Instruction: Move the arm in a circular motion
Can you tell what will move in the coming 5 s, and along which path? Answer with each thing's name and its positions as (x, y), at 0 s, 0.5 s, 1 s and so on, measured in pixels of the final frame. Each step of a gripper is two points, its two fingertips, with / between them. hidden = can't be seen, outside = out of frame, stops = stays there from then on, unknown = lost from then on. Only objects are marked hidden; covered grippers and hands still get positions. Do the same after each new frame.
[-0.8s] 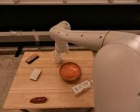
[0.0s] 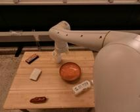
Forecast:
robot's right gripper: (55, 58)/(67, 54) (55, 58)/(67, 54) (55, 58)/(67, 54) (54, 58)/(66, 54) (53, 59)/(64, 54) (49, 60)/(60, 54) (48, 62)/(59, 56) (45, 66)/(56, 59) (40, 71)/(52, 63) (40, 74)/(52, 65) (40, 74)/(53, 66)

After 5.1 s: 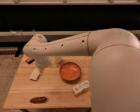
robot's right gripper: (41, 74)/(53, 66) (41, 75)/(54, 67) (43, 75)/(55, 67) (45, 75)/(57, 67) (46, 75)/(58, 67) (47, 75)/(59, 67) (48, 75)/(60, 67) (49, 74)/(61, 66) (49, 74)/(61, 66) stops

